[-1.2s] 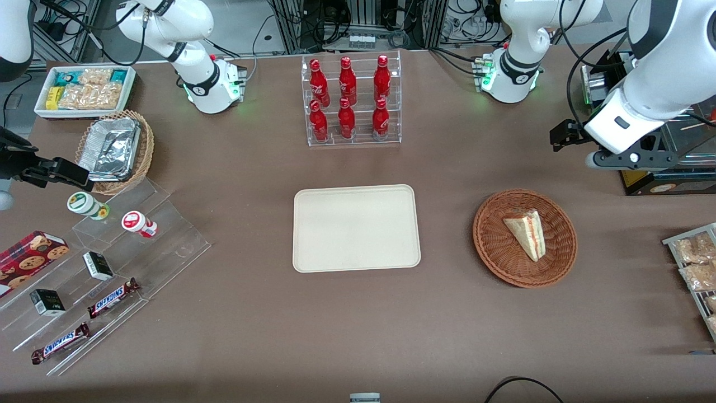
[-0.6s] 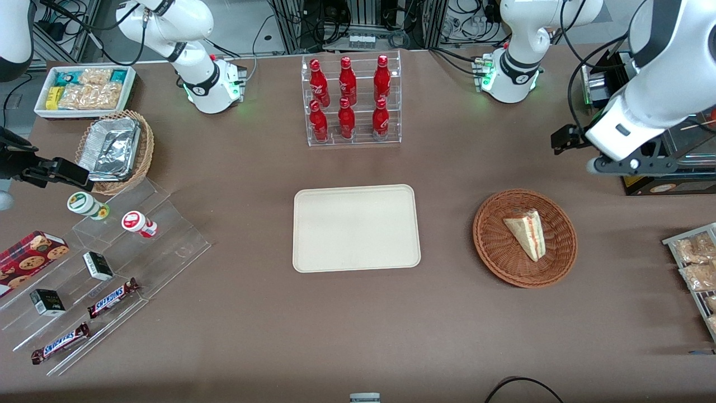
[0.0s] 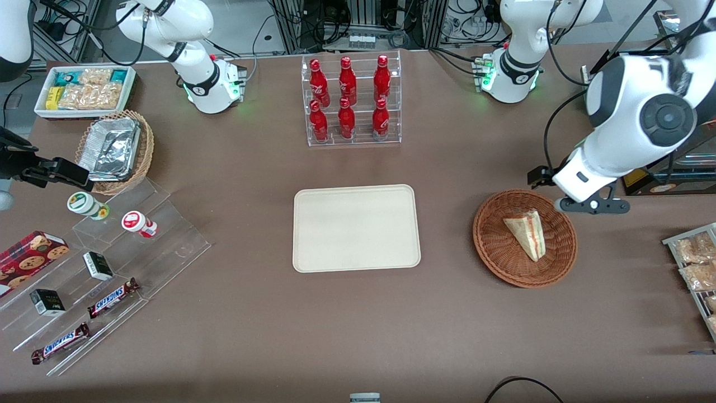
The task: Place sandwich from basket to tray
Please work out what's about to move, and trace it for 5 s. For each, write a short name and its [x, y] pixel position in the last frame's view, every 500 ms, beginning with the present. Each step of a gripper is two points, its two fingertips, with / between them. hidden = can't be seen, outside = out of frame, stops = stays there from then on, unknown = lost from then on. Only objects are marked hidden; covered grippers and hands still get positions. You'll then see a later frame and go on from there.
triangular sandwich: [527, 234] [527, 234] [527, 234] [527, 234] [527, 234] [527, 234] [527, 234] [525, 232] [503, 229] [444, 227] [394, 225]
gripper: [535, 186]/[573, 187] [521, 202]/[555, 203] [516, 210]/[550, 211] [521, 218]/[552, 211] [521, 230]/[545, 214] [518, 230]/[542, 214] [515, 230]/[534, 216] [521, 226]/[529, 221] [505, 215]/[511, 214] [437, 206]/[442, 205] [384, 203]/[390, 202]

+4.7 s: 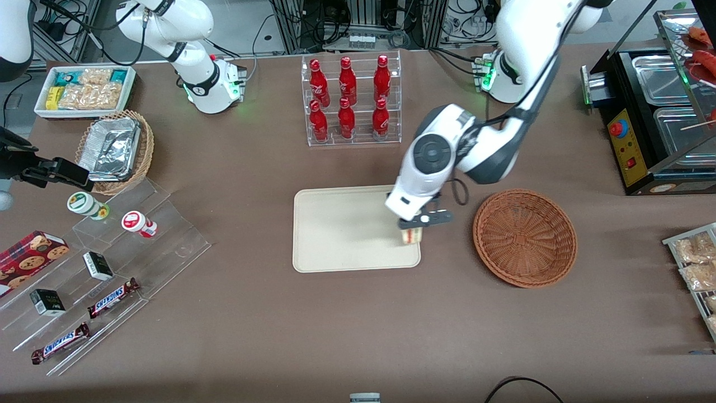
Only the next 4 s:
triangular sandwich: [411, 225] [378, 224] [363, 226] stops
gripper: [407, 204]/[412, 203] [371, 204]/[376, 203] [359, 210]/[364, 209] [357, 212]/[362, 211] [350, 215]/[366, 211] [343, 214]/[374, 207] [384, 214]/[420, 210] [459, 213]/[498, 215] [532, 194]/[574, 198]

